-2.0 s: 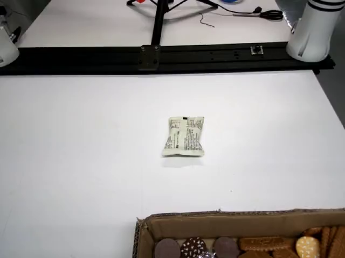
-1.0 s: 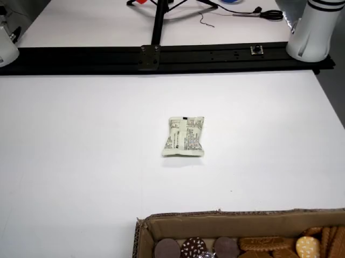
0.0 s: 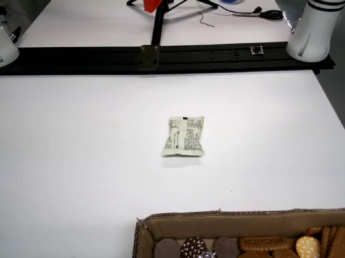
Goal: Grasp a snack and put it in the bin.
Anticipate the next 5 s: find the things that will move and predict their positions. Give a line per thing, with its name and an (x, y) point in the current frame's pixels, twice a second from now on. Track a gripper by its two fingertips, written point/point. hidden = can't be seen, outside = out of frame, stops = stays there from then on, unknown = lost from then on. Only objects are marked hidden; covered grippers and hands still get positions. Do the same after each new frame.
pale green snack packet: (184, 137) (184, 137) (184, 137) (184, 137) (184, 137) (184, 137) (184, 137) (184, 137) (184, 137) (180, 137) (177, 137)
red two-finger gripper: (147, 11)/(150, 12) (159, 26)/(165, 28) (160, 40)/(179, 39) (163, 60)/(192, 59) (163, 71)/(197, 73) (168, 99)/(202, 101) (166, 108)/(201, 111) (167, 118)/(201, 121) (168, 129)/(202, 133) (163, 138)/(196, 142) (161, 141)/(192, 145)

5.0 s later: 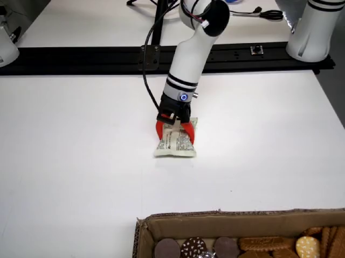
pale green snack packet: (177, 137) (174, 132) (169, 123) (162, 112) (155, 102) (152, 133) (176, 179) (190, 225) (187, 251) (182, 256) (181, 256)
red two-finger gripper: (161, 141)/(192, 145) (162, 135)/(186, 138) (160, 123)/(182, 125) (150, 110)/(179, 113) (141, 97)/(176, 100) (136, 128)/(180, 126) (162, 182)/(210, 169) (190, 236)/(231, 224) (201, 257)/(241, 249) (183, 247)/(217, 241) (157, 211)/(184, 209)

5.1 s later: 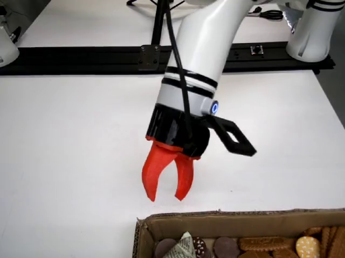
red two-finger gripper: (153, 202)/(180, 200) (121, 152)/(141, 155) (103, 119)/(119, 122) (90, 90)/(100, 93) (89, 66)/(96, 68) (102, 50)/(108, 51) (119, 31)/(124, 33) (141, 12)/(144, 13) (146, 4)/(148, 5) outside outside

